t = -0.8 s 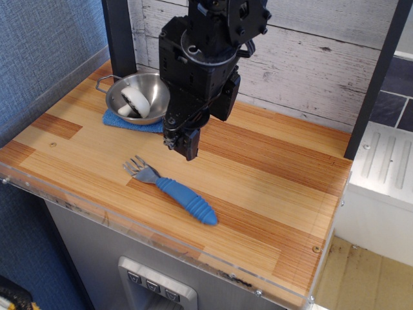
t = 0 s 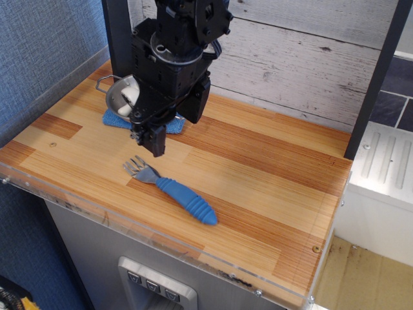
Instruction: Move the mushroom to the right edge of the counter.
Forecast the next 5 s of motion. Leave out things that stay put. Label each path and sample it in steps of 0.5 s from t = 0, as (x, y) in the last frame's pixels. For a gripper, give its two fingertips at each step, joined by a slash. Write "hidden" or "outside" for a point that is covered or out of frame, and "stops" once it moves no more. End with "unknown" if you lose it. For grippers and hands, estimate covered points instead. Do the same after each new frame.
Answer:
white toy mushroom: (134, 103) (134, 103) (134, 103) (135, 103) (139, 99) (144, 99) (149, 87) (161, 59) (200, 80) (242, 104) (269, 123)
black robot gripper: (158, 154)/(194, 121) (131, 128)/(169, 102) (122, 107)/(161, 85) (129, 106)/(163, 87) (132, 103)/(156, 90) (138, 103)/(157, 93) (145, 90)/(164, 79) (156, 63)/(175, 51) (194, 84)/(215, 73) (235, 108)/(257, 98) (261, 127)/(284, 117)

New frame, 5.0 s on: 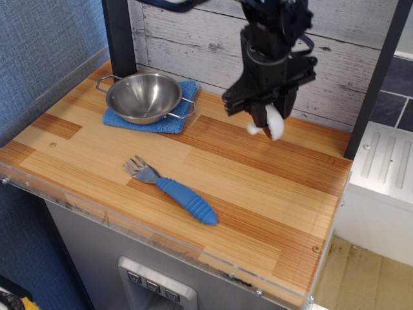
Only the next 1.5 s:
white toy mushroom: (269, 123) (299, 136) (303, 138) (306, 140)
black robot gripper: (261, 127)/(284, 117) (290, 140)/(315, 131) (286, 142)/(319, 130) (282, 145)/(324, 130)

